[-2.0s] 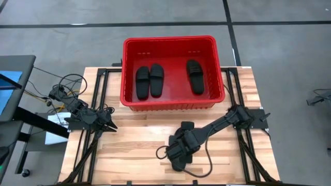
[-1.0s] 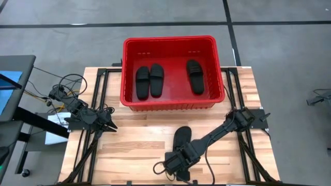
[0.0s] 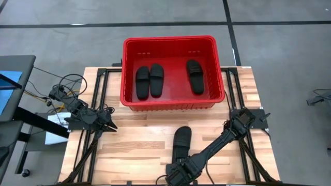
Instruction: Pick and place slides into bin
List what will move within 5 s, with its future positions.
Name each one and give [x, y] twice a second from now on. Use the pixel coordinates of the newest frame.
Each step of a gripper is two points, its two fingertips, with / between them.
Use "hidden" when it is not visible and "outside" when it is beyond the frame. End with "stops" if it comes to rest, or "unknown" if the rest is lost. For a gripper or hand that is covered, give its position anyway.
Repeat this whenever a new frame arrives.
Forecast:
black slide sandal: [182, 147] [182, 147] [182, 147] [182, 147] [182, 147] [182, 147] [182, 147] [184, 147] [188, 152] [189, 157] [187, 155]
robot's right gripper: [179, 176]/[179, 166] [178, 175]/[178, 165] [180, 178]/[181, 169] [180, 175]/[181, 166] [178, 169]/[179, 162] [179, 167]/[180, 167] [180, 167]/[180, 167] [182, 168]/[182, 168] [184, 173]/[184, 173] [187, 176]/[187, 176] [185, 172]/[185, 172]

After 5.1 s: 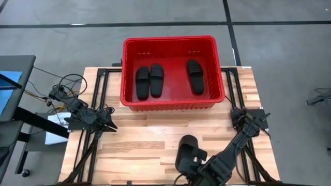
black slide sandal: [186, 154] [178, 156] [174, 143] [174, 116] [173, 89] [174, 68] [176, 57] [176, 62] [176, 64] [177, 66] [180, 66]
robot's right gripper: [185, 171]/[185, 171] [182, 173]/[182, 173] [179, 165]/[179, 165] [182, 136]/[182, 136] [177, 107]/[177, 107] [174, 79]/[174, 79] [175, 69]/[175, 69] [177, 73]/[177, 73] [178, 75]/[178, 75] [178, 77]/[178, 77] [180, 76]/[180, 76]

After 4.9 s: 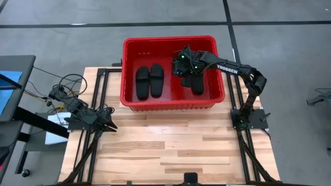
black slide sandal: [179, 65] [180, 68] [180, 71] [180, 72] [180, 73] [180, 75] stops
robot's right gripper: [180, 75]/[180, 75] [182, 81]/[182, 81] [181, 83]/[181, 83] [183, 85]/[183, 85] [183, 85]/[183, 83] [182, 86]/[182, 81] [181, 75]/[182, 70] [183, 46]/[183, 45] [189, 49]/[189, 49] [197, 77]/[197, 77] [204, 115]/[204, 115]

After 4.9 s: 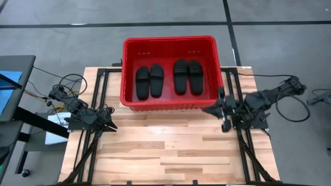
robot's right gripper: [202, 109]/[202, 109] [208, 125]/[208, 125] [207, 131]/[207, 131] [222, 125]/[222, 125] [218, 125]/[218, 125] [209, 129]/[209, 129] stops

